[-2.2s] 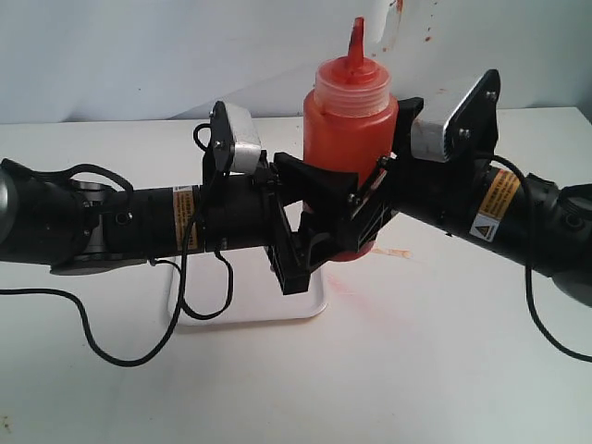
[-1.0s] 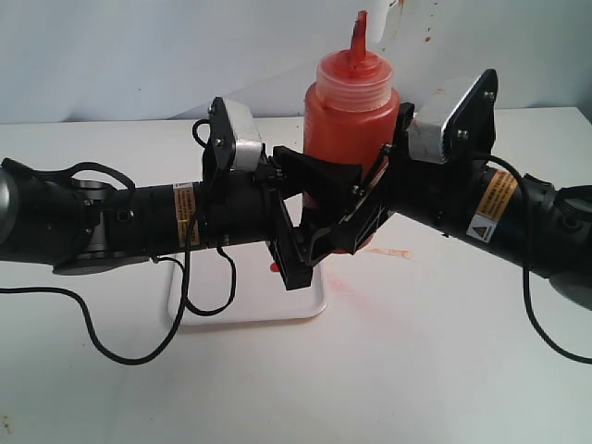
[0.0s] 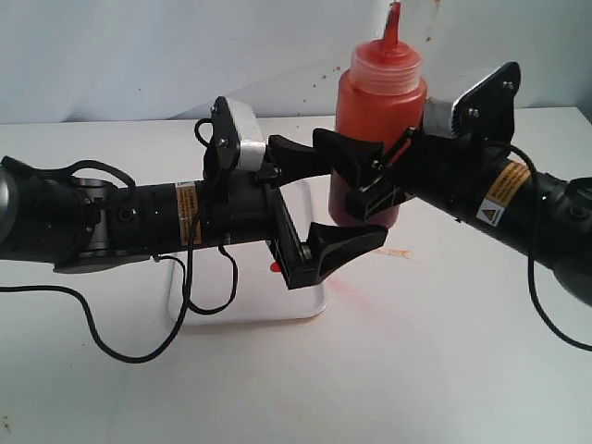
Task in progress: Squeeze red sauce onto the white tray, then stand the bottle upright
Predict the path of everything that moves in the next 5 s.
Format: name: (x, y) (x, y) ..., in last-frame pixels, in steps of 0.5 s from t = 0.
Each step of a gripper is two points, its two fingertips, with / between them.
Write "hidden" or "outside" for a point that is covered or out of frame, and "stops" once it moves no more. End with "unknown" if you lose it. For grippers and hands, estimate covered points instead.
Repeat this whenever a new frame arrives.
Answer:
red sauce squeeze bottle: (376, 135) (408, 176) (394, 207) (395, 207) (394, 209) (392, 209) (390, 209) (395, 211) stops
robot's left gripper: (347, 165)/(391, 235) (342, 172)/(386, 242) (284, 143)/(327, 207) (283, 141)/(326, 205) (283, 140)/(326, 204) (283, 140)/(326, 204) (283, 137)/(326, 201) (284, 135)/(327, 201) (285, 134)/(327, 203) (320, 137)/(327, 220) (313, 215)/(309, 258)
robot's right gripper: (316, 135)/(365, 103) (361, 170)/(407, 147) (359, 205)/(401, 182) (356, 206)/(397, 183) (348, 215)/(402, 182) (347, 214)/(402, 180) (333, 183)/(397, 146) (354, 145)/(427, 103) (363, 84)/(450, 46) (468, 14)/(476, 11) outside

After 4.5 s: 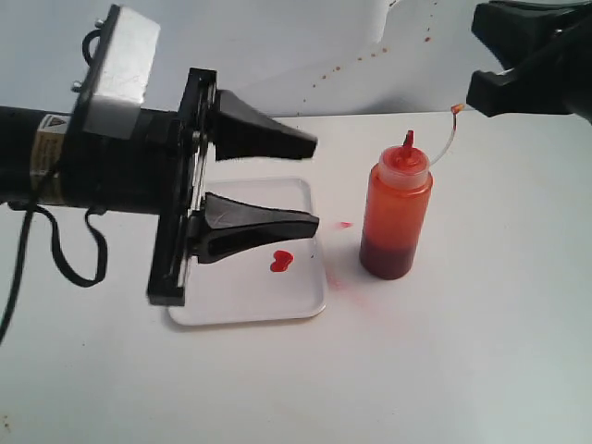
robot's left gripper: (323, 149)/(325, 223) (313, 215)/(309, 258) (313, 217)/(308, 260) (313, 217)/(308, 260) (313, 217)/(308, 260) (313, 217)/(308, 260) (307, 226)/(306, 236) (202, 69)/(202, 69) outside outside outside
robot's right gripper: (475, 11)/(479, 10) outside stops

